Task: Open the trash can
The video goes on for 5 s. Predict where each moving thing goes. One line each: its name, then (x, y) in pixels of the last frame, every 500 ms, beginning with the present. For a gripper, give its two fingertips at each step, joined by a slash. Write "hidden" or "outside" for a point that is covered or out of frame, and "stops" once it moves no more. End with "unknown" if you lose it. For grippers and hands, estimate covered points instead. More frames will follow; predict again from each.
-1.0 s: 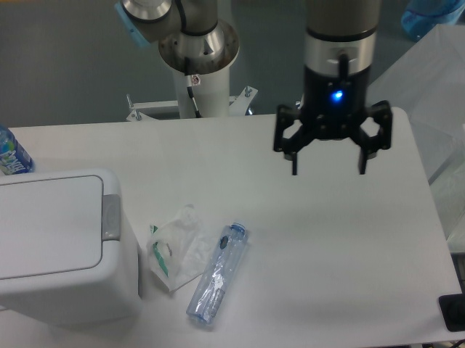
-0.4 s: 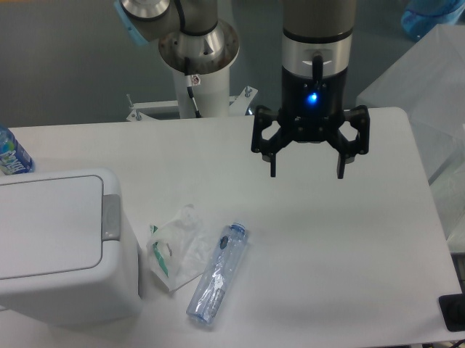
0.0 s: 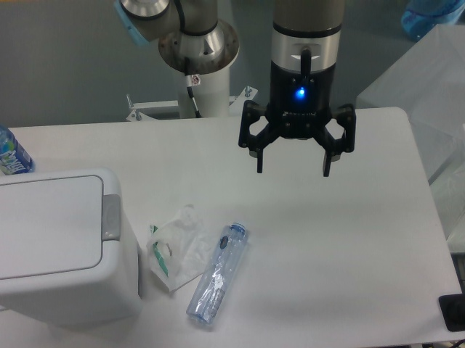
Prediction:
gripper: (324, 172)/(263, 169) (290, 177)/(230, 173) (225, 198)/(164, 195) (186, 210)/(124, 204) (186, 215)/(125, 210) (187, 219)/(126, 214) (187, 221)/(127, 216) (188, 223)/(128, 219) (187, 224)/(128, 219) (183, 224)/(126, 220) (181, 225)/(124, 220)

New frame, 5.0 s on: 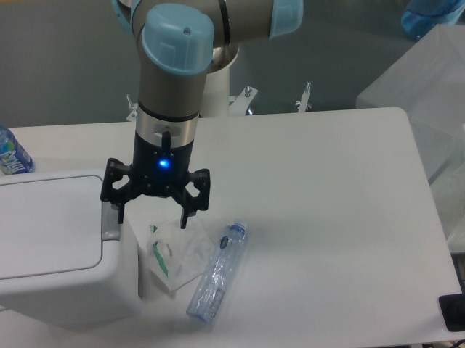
gripper: (181, 225)/(124, 220) (181, 225)/(124, 220) (181, 226)/(124, 221) (181, 225)/(124, 221) (181, 225)/(124, 221) (178, 225)/(120, 220) (173, 226)/(116, 220) (173, 227)/(116, 221) (174, 228)/(118, 223) (206, 228)/(143, 220) (355, 192)/(296, 187)

